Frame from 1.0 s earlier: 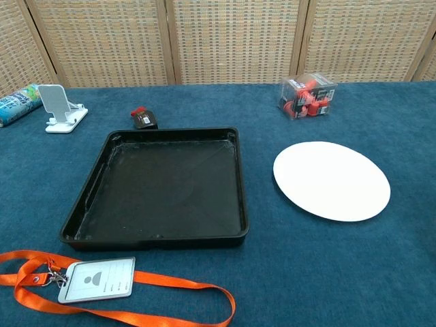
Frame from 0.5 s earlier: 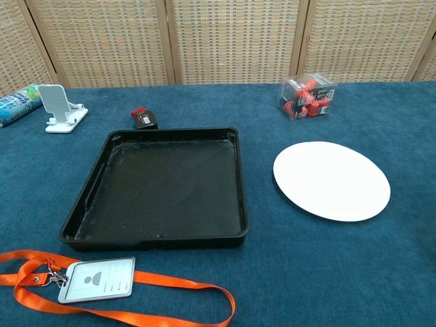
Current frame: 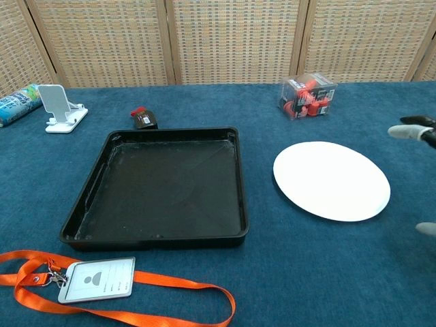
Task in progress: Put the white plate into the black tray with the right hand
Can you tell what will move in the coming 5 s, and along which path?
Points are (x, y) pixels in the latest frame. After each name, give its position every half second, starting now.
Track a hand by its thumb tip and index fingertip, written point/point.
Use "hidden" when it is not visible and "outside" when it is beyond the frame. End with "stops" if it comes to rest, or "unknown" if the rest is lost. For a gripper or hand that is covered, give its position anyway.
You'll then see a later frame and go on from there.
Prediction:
white plate: (332, 181) (332, 181) (332, 181) (332, 181) (331, 179) (331, 174) (331, 164) (329, 144) (303, 112) (212, 99) (146, 122)
five-fingered robot hand: (417, 227)/(389, 131) (375, 225)/(354, 147) (358, 224)/(342, 158) (353, 223)/(336, 166) (347, 216)/(334, 179) (347, 204)/(348, 194) (345, 187)/(354, 182) (340, 170)/(351, 167) (316, 142)/(326, 139) (228, 131)/(238, 127) (165, 149)/(174, 145)

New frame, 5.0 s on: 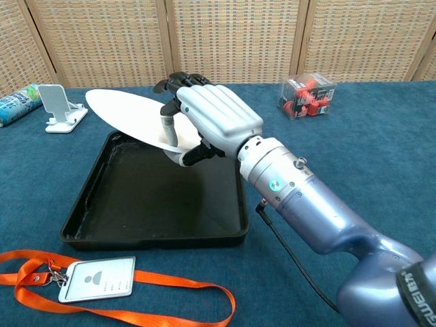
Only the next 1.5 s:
white plate: (146, 122) (154, 153) (164, 172) (166, 175)
five-fingered robot hand: (165, 149)/(174, 145) (168, 170)/(162, 139) (187, 172)/(175, 118) (254, 173)/(238, 104)

